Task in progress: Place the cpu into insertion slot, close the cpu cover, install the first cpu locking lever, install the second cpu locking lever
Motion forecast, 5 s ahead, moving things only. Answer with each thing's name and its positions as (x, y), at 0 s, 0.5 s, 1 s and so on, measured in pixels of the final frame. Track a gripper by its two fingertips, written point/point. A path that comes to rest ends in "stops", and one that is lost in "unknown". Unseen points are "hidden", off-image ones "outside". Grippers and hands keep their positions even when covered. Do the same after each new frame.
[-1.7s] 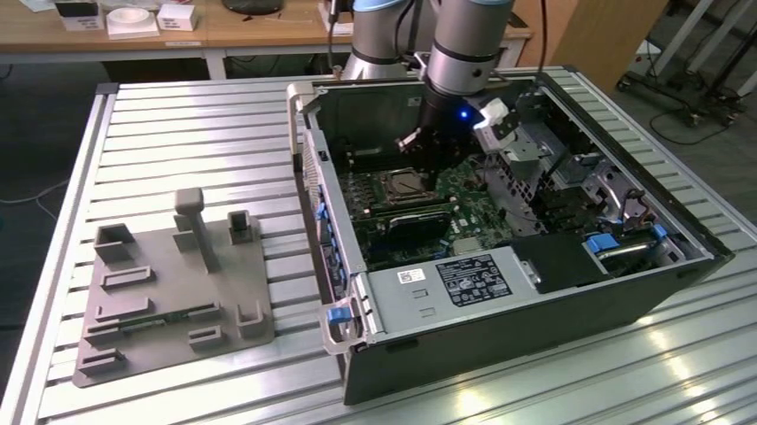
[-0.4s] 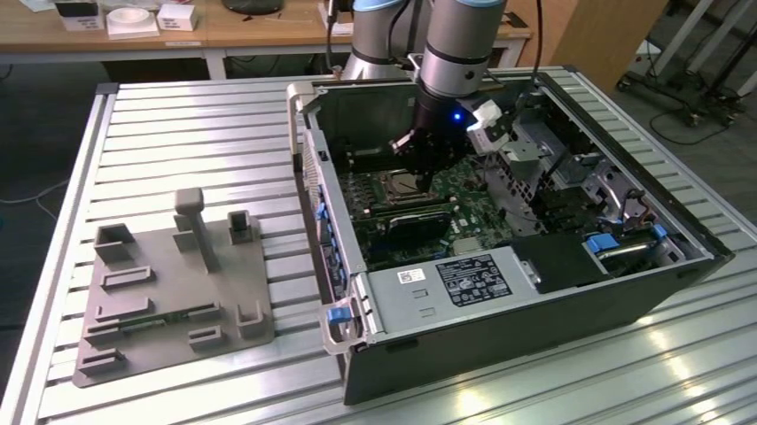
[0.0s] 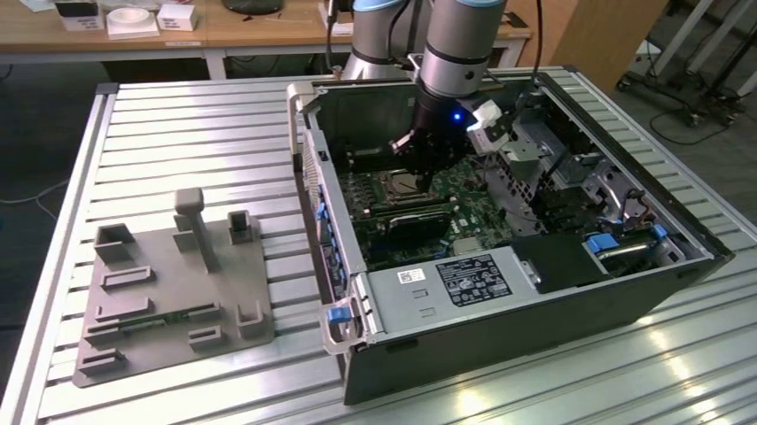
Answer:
metal cpu locking lever: (426, 185) (425, 185) (423, 186) (421, 187) (418, 189) (415, 191) stops
gripper: (421, 190)/(421, 190) (421, 191)/(421, 191) (418, 192)/(418, 192) (414, 192)/(414, 192) (409, 193)/(409, 193) (403, 195)/(403, 195) (398, 198)/(398, 198) stops

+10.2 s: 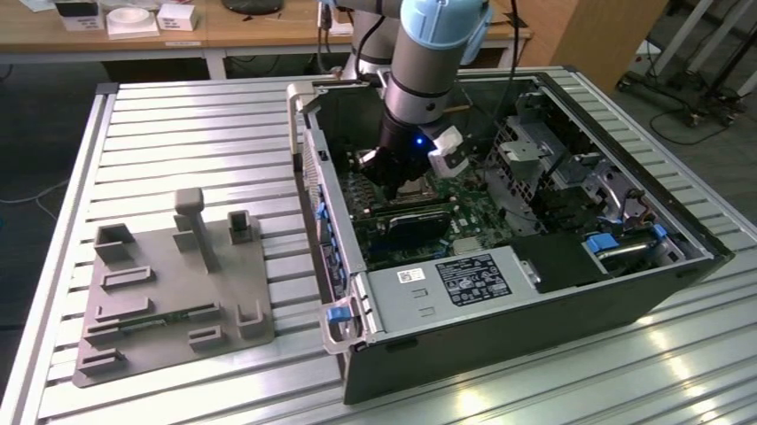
gripper: (390, 197)/(389, 197) (390, 195)/(390, 195) (391, 193)/(391, 193) (392, 185)/(392, 185) (395, 181)/(395, 181) (398, 180)/(398, 180) (403, 178)/(403, 178) (405, 178)/(405, 178) (407, 181)/(407, 181) stops

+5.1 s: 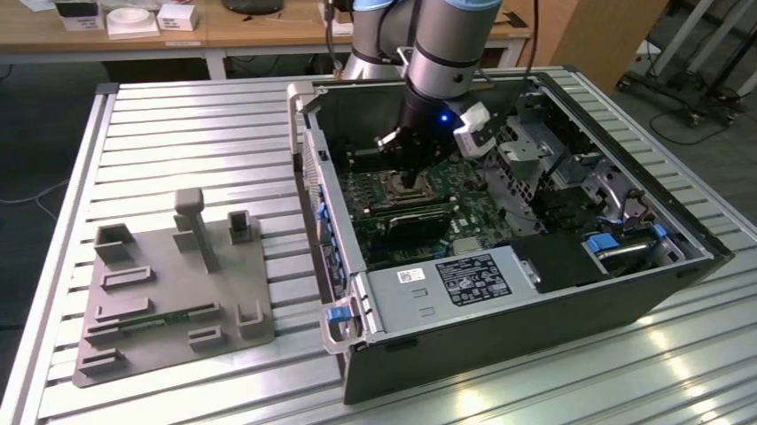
gripper: (407, 186)/(407, 186) (404, 189)/(404, 189) (400, 192)/(400, 192) (395, 196)/(395, 196) (393, 200)/(393, 200) stops

